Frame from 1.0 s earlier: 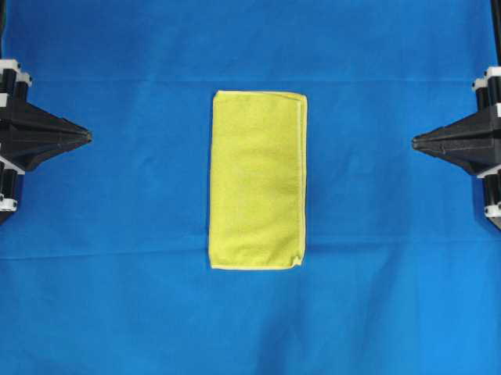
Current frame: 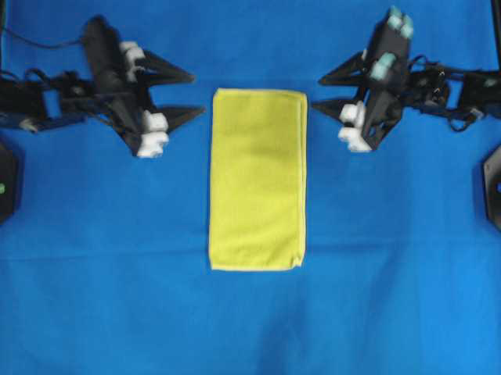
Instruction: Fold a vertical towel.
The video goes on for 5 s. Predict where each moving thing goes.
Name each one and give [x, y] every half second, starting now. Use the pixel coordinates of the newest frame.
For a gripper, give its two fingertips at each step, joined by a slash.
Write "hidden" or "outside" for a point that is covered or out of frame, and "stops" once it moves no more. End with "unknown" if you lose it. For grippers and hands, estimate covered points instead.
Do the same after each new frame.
yellow towel: [258, 180] [258, 180] [258, 178] [259, 175] [263, 154] [266, 139] [268, 135] [268, 151] [269, 164] stops
robot's left gripper: [191, 78]/[202, 114] [211, 75]/[228, 110] [215, 82]/[228, 107] [222, 94]/[224, 99] [225, 67]/[228, 73] [224, 52]/[228, 58] [223, 39]/[226, 46] [234, 124]/[235, 131] [226, 173]/[226, 180] [231, 177]/[231, 185] [230, 192]/[229, 223]
robot's right gripper: [310, 113]/[324, 76] [289, 114]/[305, 77] [291, 111]/[304, 81] [294, 105]/[300, 91] [298, 76]/[306, 62] [299, 64]/[307, 51] [307, 53]/[314, 38] [311, 125]/[315, 108] [309, 177]/[310, 160] [306, 179]/[307, 162] [307, 229]/[305, 191]

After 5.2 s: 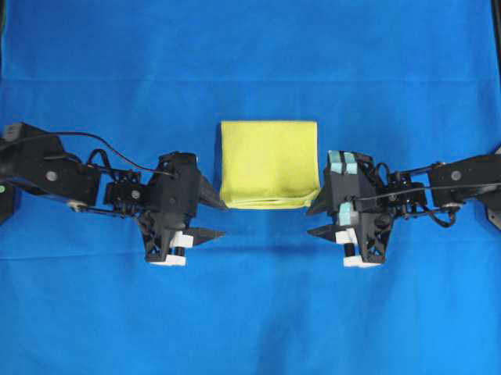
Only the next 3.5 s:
robot's left gripper: [228, 204]/[225, 237] [206, 189]/[201, 226] [142, 159]/[135, 201] [64, 130]/[58, 172] [53, 137]/[48, 176] stops
robot's right gripper: [310, 243]/[307, 205] [319, 234]/[314, 190] [381, 211]/[372, 158] [435, 188]/[428, 136] [437, 184]/[433, 139] [437, 184]/[433, 139] [436, 180]/[433, 135] [436, 180]/[433, 135]

